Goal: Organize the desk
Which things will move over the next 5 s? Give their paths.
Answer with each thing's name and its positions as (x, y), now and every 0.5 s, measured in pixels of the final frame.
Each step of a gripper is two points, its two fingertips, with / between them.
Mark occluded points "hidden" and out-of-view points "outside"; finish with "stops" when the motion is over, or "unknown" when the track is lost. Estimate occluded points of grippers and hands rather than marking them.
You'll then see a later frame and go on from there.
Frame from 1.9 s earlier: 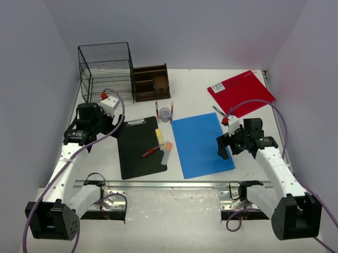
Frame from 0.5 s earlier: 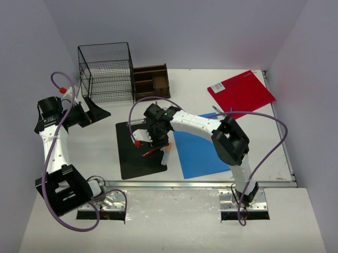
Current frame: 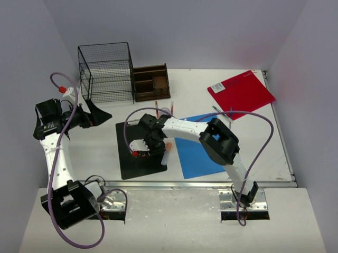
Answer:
bright red pen: (153, 150) (150, 135) (168, 106) (171, 106) (170, 108) (171, 106) (162, 87) hidden hidden (145, 79) hidden
robot's left gripper: (99, 116)/(111, 117) (95, 111)/(109, 115) (134, 100)/(141, 109) (155, 93)/(158, 96) (160, 91)/(163, 92) (165, 90)/(165, 90) (155, 69)/(156, 69) (144, 56)/(145, 56) (141, 54)/(142, 54) (141, 62)/(143, 63) (138, 65)/(150, 68)
robot's right gripper: (157, 154)/(155, 150) (155, 151)/(155, 151) (170, 97)/(170, 97) (167, 109)/(167, 109) (167, 108)/(167, 108) (167, 106)/(167, 106) (172, 107)/(181, 102) (191, 111)/(202, 107) (193, 114)/(206, 109) (204, 111)/(218, 109) (226, 114)/(233, 114)

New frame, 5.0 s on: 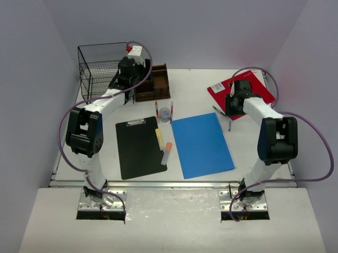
green pen: (222, 113) (222, 113) (222, 113) (222, 110) (209, 112) (202, 116) (199, 120) (195, 125) hidden hidden hidden
robot's left gripper: (138, 65)/(150, 68) (138, 69)/(150, 73) (138, 71)/(150, 75) (142, 71)/(153, 77) (172, 86)/(174, 101) (195, 124)/(191, 132) (198, 134)/(194, 140) (200, 132)/(195, 140) (205, 124)/(202, 131) (206, 128)/(202, 135) (202, 132)/(202, 133)
robot's right gripper: (227, 114)/(233, 114) (225, 112)/(229, 111) (219, 112)/(223, 111) (220, 113)/(220, 113) (211, 98)/(211, 98) (195, 122)/(195, 122) (190, 122)/(190, 122) (190, 124)/(190, 124) stops

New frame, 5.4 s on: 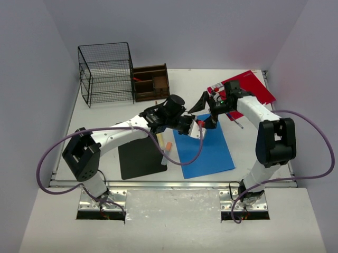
blue pen: (233, 119) (233, 119) (233, 119) (233, 119) (233, 119) (233, 119) (233, 119) (232, 122) (233, 124) (221, 98) (185, 74)
robot's left gripper: (202, 128)/(202, 129) (144, 57)/(145, 57) (143, 58)/(144, 58) (143, 60)/(144, 60) (139, 60)/(148, 63) (134, 49)/(146, 54) (138, 59)/(150, 66) (138, 62)/(150, 69) (138, 63)/(150, 71) (134, 65)/(150, 74) (111, 67)/(129, 70)
robot's right gripper: (189, 113)/(196, 126) (215, 90)/(225, 98) (219, 99)/(233, 102) (221, 102)/(236, 103) (232, 109)/(240, 108) (229, 115)/(233, 112) (229, 121)/(233, 118) (228, 111)/(232, 108) (227, 116)/(227, 116) (219, 101)/(219, 101) (182, 46)/(182, 46)

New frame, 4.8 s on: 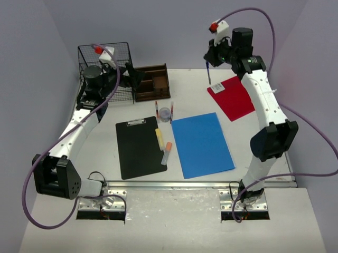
blue pen: (208, 72) (158, 77) (147, 69) hidden (140, 79) stops
dark red pen with clear cap: (172, 113) (172, 113) (172, 113) (172, 113) (172, 113) (172, 113) (172, 113) (172, 113) (173, 110) (173, 100) (171, 79)
robot's left gripper: (126, 67)/(142, 72) (104, 73)/(122, 74) (105, 81)/(122, 81) (104, 81)/(121, 81) (104, 81)/(120, 81) (104, 83)/(121, 83) (104, 84)/(121, 85) (103, 87)/(120, 87) (102, 87)/(119, 87) (106, 89)/(122, 89) (140, 92)/(150, 98)
robot's right gripper: (205, 56)/(205, 56) (156, 62)/(156, 62) (146, 56)/(146, 56) (146, 66)/(147, 65) (152, 75)/(158, 71) (177, 84)/(181, 84) (173, 100)/(179, 101) (171, 104)/(176, 104) (172, 104)/(172, 104) (176, 84)/(177, 84) (166, 63)/(167, 63)

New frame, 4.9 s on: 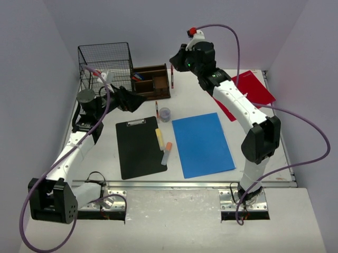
dark red pen with clear cap: (172, 76) (165, 94) (162, 96) (160, 97) (153, 86) (142, 69) (138, 67) (137, 70) (140, 78) hidden (140, 79)
robot's left gripper: (133, 92)/(144, 98) (144, 86)/(151, 91) (145, 85)/(151, 89) (149, 89)/(151, 90) (151, 90)/(152, 91) (140, 67)/(141, 68) (133, 64)/(134, 64) (135, 62)/(136, 63) (135, 70)/(141, 71) (153, 91)/(156, 91) (155, 103)/(159, 103)
robot's right gripper: (171, 59)/(172, 59) (161, 84)/(161, 83) (153, 92)/(153, 91) (152, 92)/(153, 91) (152, 92)/(152, 91) (153, 101)/(163, 83) (173, 100)/(186, 88) (172, 101)/(185, 89) (172, 103)/(185, 93) (174, 103)/(187, 94) (177, 101)/(190, 92)

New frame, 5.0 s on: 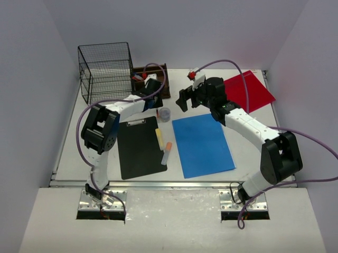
orange pen: (157, 112) (157, 112) (157, 112) (158, 114) (158, 115) (159, 116) (160, 116) (160, 117) (158, 106) (156, 67) (147, 83)
robot's left gripper: (155, 104)/(159, 103) (155, 105)/(159, 105) (155, 105)/(155, 105) (157, 93)/(157, 93) (158, 105)/(158, 105) (160, 109)/(160, 109) (160, 109)/(160, 109) (159, 110)/(162, 109) (130, 96)/(145, 88) (99, 82)/(117, 76) (100, 89)/(118, 84)
robot's right gripper: (177, 101)/(191, 92) (178, 102)/(191, 93) (178, 102)/(192, 93) (178, 102)/(190, 89) (173, 135)/(172, 119) (163, 136)/(160, 127) (160, 128)/(158, 124) (158, 126)/(158, 126) (157, 122)/(157, 121) (153, 59)/(153, 59) (146, 75)/(146, 75)

